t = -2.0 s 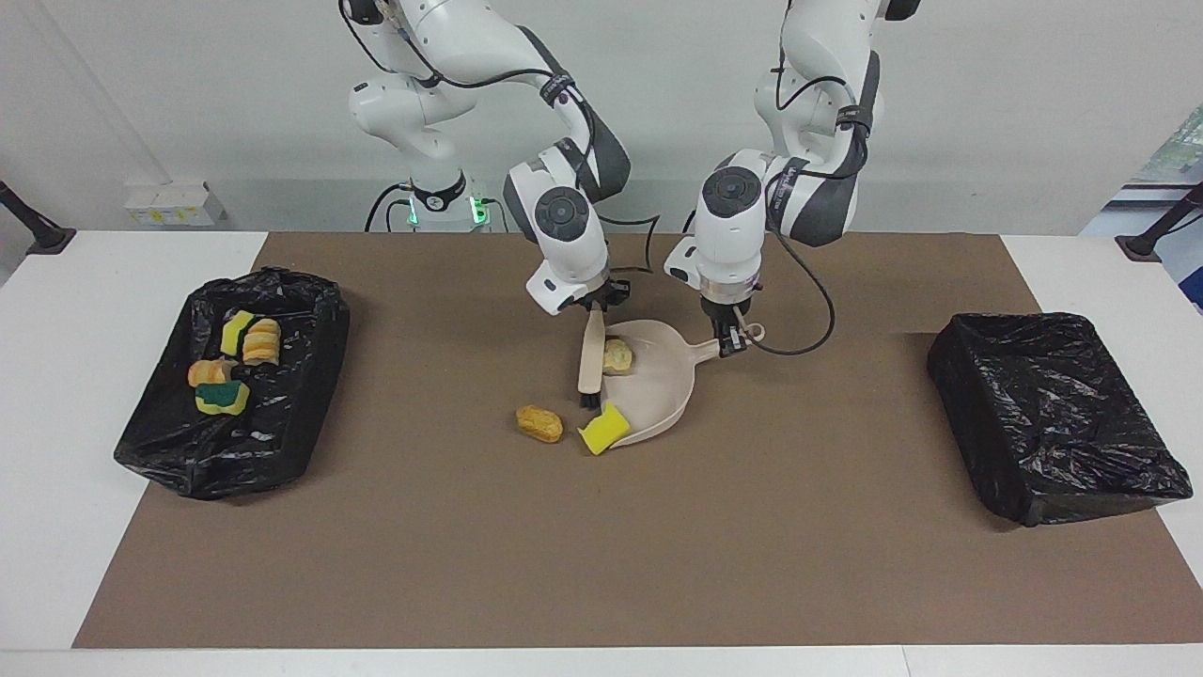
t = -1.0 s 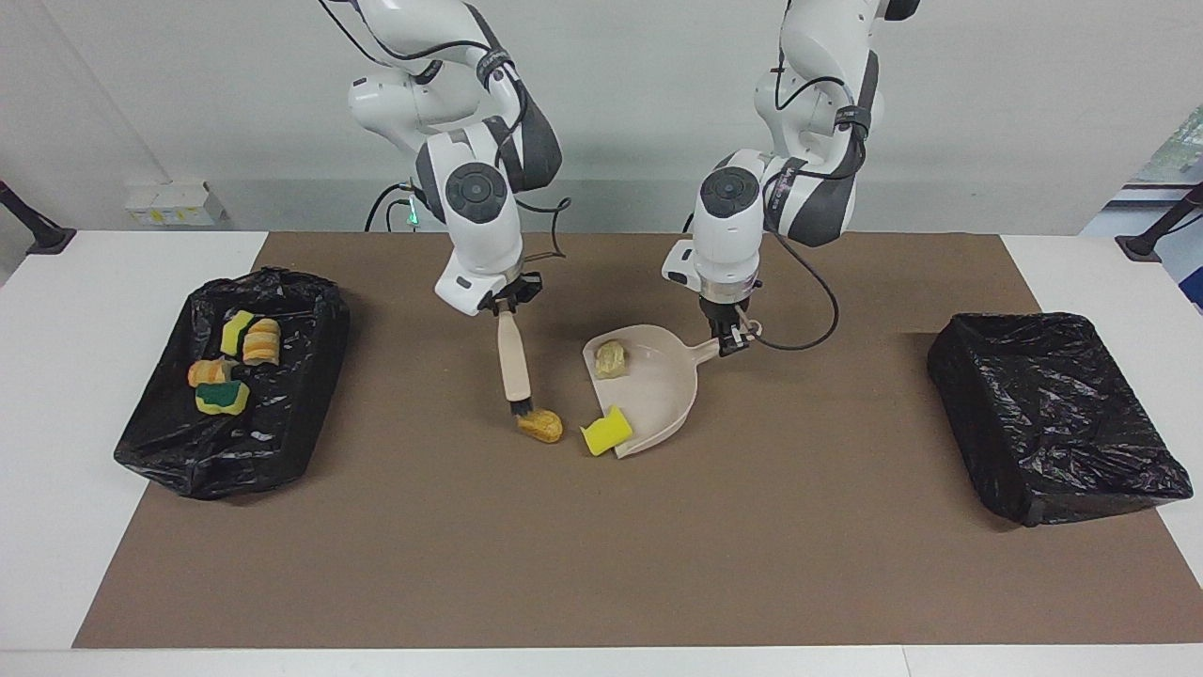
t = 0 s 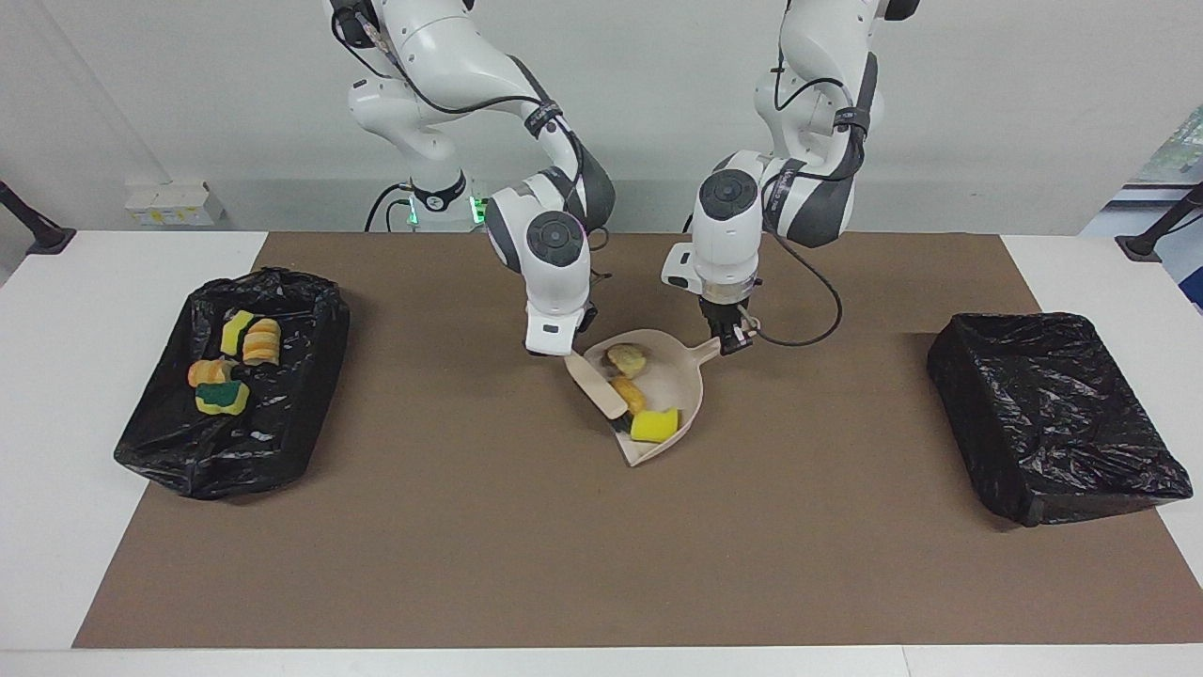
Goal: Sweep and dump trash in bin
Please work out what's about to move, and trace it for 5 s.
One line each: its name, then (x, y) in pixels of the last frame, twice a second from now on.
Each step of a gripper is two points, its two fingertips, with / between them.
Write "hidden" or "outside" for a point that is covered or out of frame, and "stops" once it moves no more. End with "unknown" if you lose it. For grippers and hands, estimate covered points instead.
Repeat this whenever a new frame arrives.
beige hand brush: (596, 387) (600, 375) (547, 384) (498, 391) (456, 380) (422, 360) (416, 346) (418, 337) (432, 340) (527, 310) (601, 279)
beige dustpan: (649, 389) (649, 388) (653, 383) (669, 381) (766, 377) (917, 363) (1028, 356) (1112, 357) (1165, 338) (1091, 328) (937, 338)
yellow sponge: (654, 425) (661, 414) (654, 413) (667, 412) (769, 409) (928, 394) (1038, 386) (1111, 388) (1036, 427) stops
golden-brown bread roll: (628, 393) (654, 381) (657, 379) (671, 378) (767, 373) (915, 358) (1018, 351) (1091, 353) (1008, 401) stops
pale bread piece: (626, 357) (635, 353) (640, 349) (656, 346) (748, 341) (889, 328) (991, 323) (1064, 326) (994, 352) stops
robot's left gripper: (718, 340)/(727, 353) (718, 339)/(727, 352) (725, 340)/(732, 354) (782, 332)/(790, 346) (900, 325)/(911, 340) (1052, 299)/(1068, 312) (1188, 291)/outside outside outside outside (1017, 283)/(1029, 298)
robot's right gripper: (564, 349)/(575, 341) (554, 351)/(564, 342) (504, 350)/(516, 342) (444, 348)/(459, 342) (426, 327)/(441, 325) (409, 306)/(424, 305) (409, 291)/(424, 290) (410, 291)/(425, 290) (424, 293)/(438, 292) (531, 267)/(544, 266) (595, 236)/(608, 236)

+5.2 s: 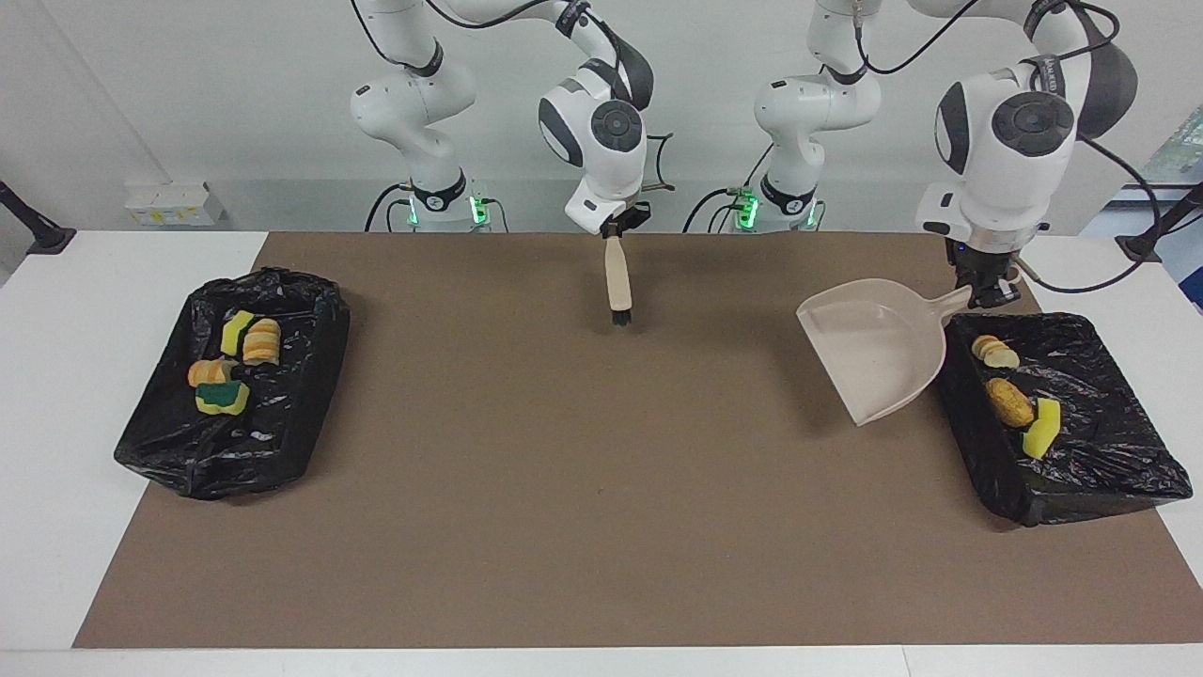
beige hand brush: (617, 271) (621, 268) (616, 264) (615, 251) hidden hidden (615, 246) stops
beige dustpan: (880, 344) (781, 386) (720, 408) (651, 411) (613, 411) (604, 414) stops
robot's left gripper: (966, 288)/(977, 303) (863, 326)/(874, 339) (738, 337)/(754, 343) (643, 332)/(660, 336) (602, 341)/(619, 343) (599, 347)/(635, 348) (674, 344)/(725, 338) (786, 316)/(840, 315) (855, 246)/(915, 251) (901, 208)/(969, 215) (913, 218)/(983, 227)
robot's right gripper: (605, 236)/(618, 234) (615, 234)/(626, 234) (604, 233)/(634, 233) (549, 251)/(598, 250) (453, 306)/(503, 298) (347, 342)/(403, 328) (275, 314)/(342, 305) (247, 264)/(319, 258) (245, 249)/(316, 247) (242, 231)/(313, 230) (244, 232)/(315, 230)

